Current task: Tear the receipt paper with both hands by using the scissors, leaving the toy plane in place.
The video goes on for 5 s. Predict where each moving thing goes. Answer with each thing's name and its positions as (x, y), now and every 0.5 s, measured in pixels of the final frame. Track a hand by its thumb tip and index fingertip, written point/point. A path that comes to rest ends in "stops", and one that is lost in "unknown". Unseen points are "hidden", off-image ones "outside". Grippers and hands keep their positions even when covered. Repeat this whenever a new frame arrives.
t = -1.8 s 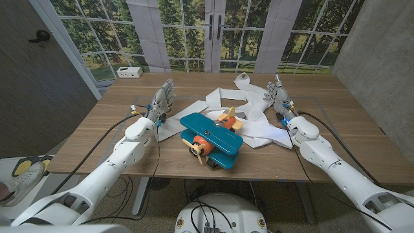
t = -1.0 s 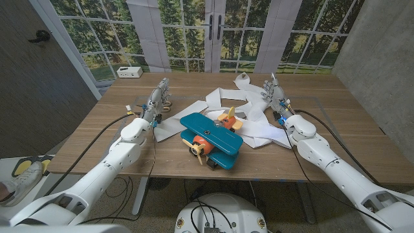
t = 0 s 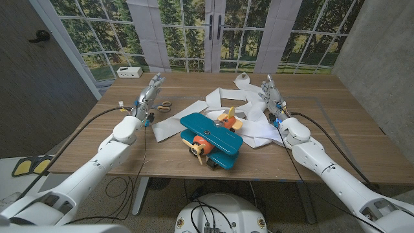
left robot hand: (164, 78)/(160, 74) (164, 78)/(158, 72) (163, 79)/(157, 70) (165, 81)/(158, 69) (165, 80)/(158, 67) (165, 79)/(158, 67) (165, 79)/(160, 67) (164, 79)/(162, 67) (162, 80)/(164, 69) (161, 82)/(164, 70) (159, 85)/(162, 74)
right robot hand: (259, 94)/(268, 75) (259, 92)/(266, 74) (260, 90)/(264, 74) (261, 89)/(263, 73) (262, 89)/(264, 74) (264, 89)/(264, 74) (264, 89)/(266, 75) stops

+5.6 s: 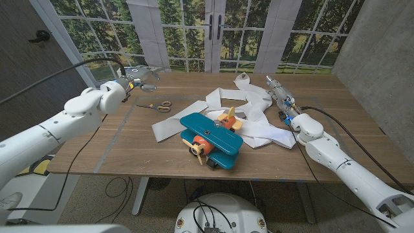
left robot hand: (156, 89)/(160, 78) (154, 90)/(159, 80) (153, 92)/(158, 82) (152, 94)/(157, 83) (151, 95)/(157, 85) (151, 96)/(157, 86) (151, 96)/(157, 88) (150, 97)/(157, 89) (151, 98)/(157, 90) stops

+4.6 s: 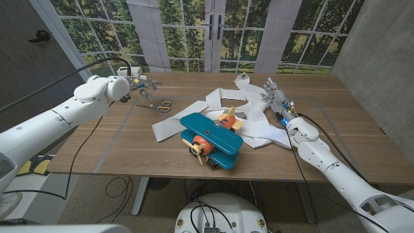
left robot hand: (152, 99)/(157, 91) (152, 100)/(157, 92) (153, 101)/(157, 92) (152, 102)/(157, 93) (152, 103)/(157, 95) (152, 104)/(157, 95) (152, 104)/(157, 95) (153, 105)/(158, 96) (153, 105)/(159, 97) (153, 106)/(160, 99) (153, 108)/(161, 101)
right robot hand: (260, 94)/(268, 78) (260, 94)/(268, 79) (259, 95)/(268, 79) (259, 95)/(268, 79) (259, 95)/(267, 80) (258, 95)/(263, 84) stops

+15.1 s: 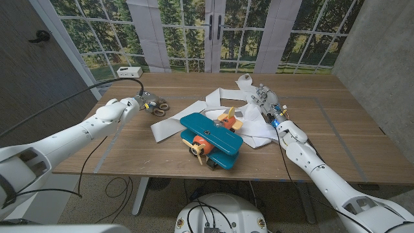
scissors with orange and grey handles: (156, 107) (156, 107) (157, 106) (158, 103) (160, 101) (160, 95) (161, 90) (160, 81) (160, 72) (160, 69) (160, 69)
left robot hand: (151, 113)/(162, 105) (151, 113)/(162, 105) (153, 111)/(163, 103) (155, 108)/(164, 102) (157, 106)/(166, 100) (158, 101)/(166, 94) (159, 95)/(166, 87) (158, 87)/(162, 78) (159, 78)/(161, 69) (160, 74)/(161, 66) (160, 74)/(162, 66)
right robot hand: (251, 96)/(257, 88) (251, 96)/(257, 89) (252, 96)/(257, 88) (253, 96)/(258, 87) (254, 95)/(259, 87) (254, 94)/(259, 86) (255, 94)/(260, 86) (256, 91)/(261, 83) (257, 89)/(263, 81) (260, 89)/(265, 80) (261, 88)/(267, 80)

